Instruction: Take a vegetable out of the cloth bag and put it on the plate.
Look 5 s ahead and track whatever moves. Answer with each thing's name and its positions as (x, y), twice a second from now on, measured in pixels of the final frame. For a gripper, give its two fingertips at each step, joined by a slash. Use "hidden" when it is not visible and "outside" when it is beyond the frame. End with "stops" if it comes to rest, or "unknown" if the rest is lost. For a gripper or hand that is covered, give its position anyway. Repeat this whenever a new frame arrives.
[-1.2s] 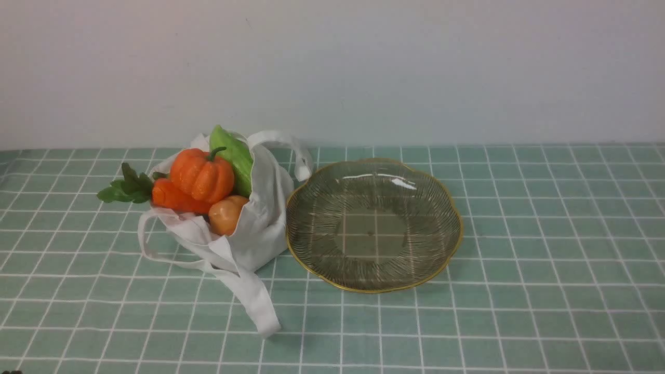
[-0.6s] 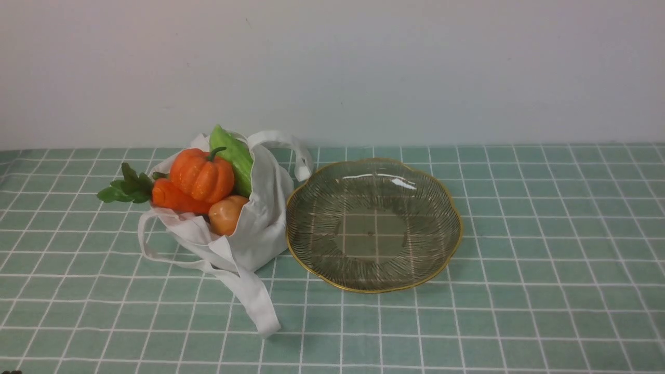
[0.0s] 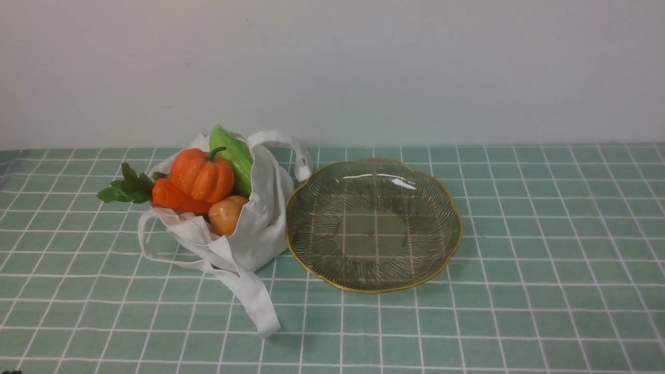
small orange pumpkin: (202, 175) (202, 175) (202, 175) (202, 175) (202, 175) (202, 176) (200, 175) (198, 172) (238, 175) (346, 191) (411, 209)
robot's left gripper: outside outside (80, 368)/(80, 368) (92, 315)/(92, 315) (119, 207)/(132, 204) (159, 176)/(202, 158) (178, 183)/(208, 168) (183, 183)/(211, 169) (152, 147)/(185, 136) (362, 200)/(395, 202) (382, 203)/(420, 200)

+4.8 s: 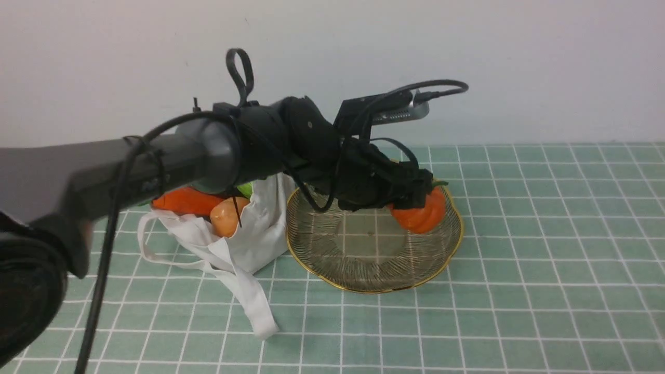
robot's left gripper: (390, 201)/(422, 200) (382, 179)/(409, 180) (312, 126)/(312, 126) (224, 275)/(224, 275) (221, 299)/(221, 299) (168, 303)/(168, 303) (27, 364)/(27, 364) outside stops

